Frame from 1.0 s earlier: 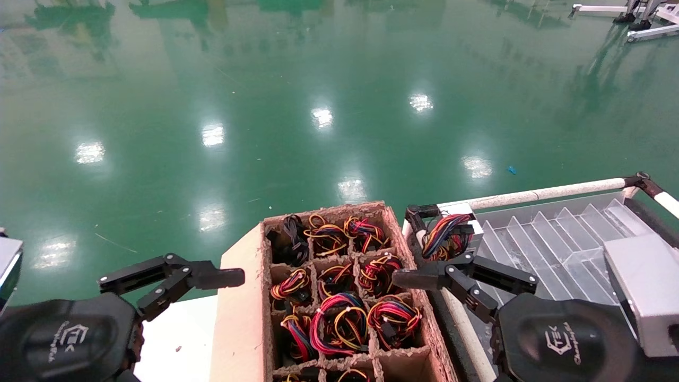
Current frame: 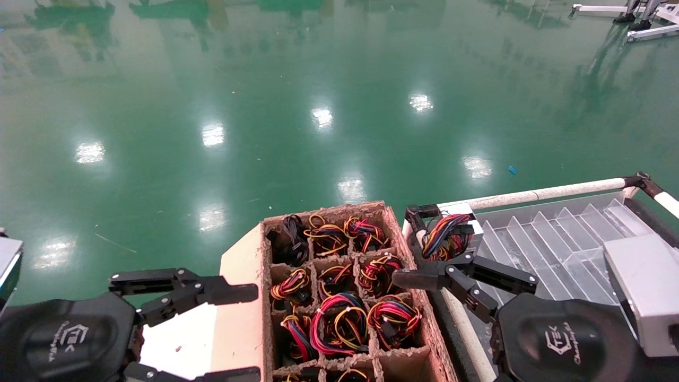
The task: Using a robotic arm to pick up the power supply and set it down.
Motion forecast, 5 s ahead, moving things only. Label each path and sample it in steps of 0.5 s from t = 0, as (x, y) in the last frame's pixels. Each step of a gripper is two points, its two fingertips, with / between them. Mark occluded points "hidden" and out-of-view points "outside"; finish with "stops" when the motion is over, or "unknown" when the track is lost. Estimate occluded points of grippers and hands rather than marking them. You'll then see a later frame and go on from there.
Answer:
grey power supply with coloured cables: (394, 326) (394, 326) (394, 326) (394, 326) (394, 326) (391, 322) (391, 286) (420, 224) (459, 198) (465, 226) (470, 254)
left gripper: (257, 292)/(259, 375) (262, 313)/(264, 347) (263, 324)/(264, 335) (261, 315)/(262, 346) (256, 295)/(257, 372) (248, 281)/(247, 381) (243, 277)/(242, 381) stops
right gripper: (394, 278)/(390, 381) (408, 275)/(386, 356) (406, 277)/(385, 334) (399, 284)/(384, 327) (399, 296)/(393, 321) (398, 294)/(397, 306) (399, 226)/(399, 233) (434, 137)/(434, 144) (480, 125)/(480, 132) (478, 164)/(477, 170) (475, 203)/(474, 208)

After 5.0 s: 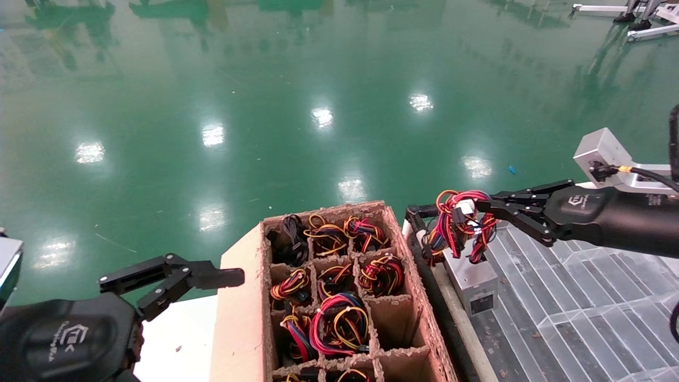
grey power supply with coloured cables: (470, 254) (475, 257) (481, 260) (483, 261) (485, 263) (487, 264) (483, 269) (479, 273) stops
right gripper: (475, 203)/(474, 208) (487, 212)/(486, 218) (496, 219)/(495, 225) (502, 220)/(499, 228) (507, 220)/(501, 231) (512, 220)/(504, 233) (514, 209)/(499, 232) (515, 198)/(494, 230) (511, 191)/(485, 233) (483, 196)/(460, 251) (466, 198)/(445, 262)

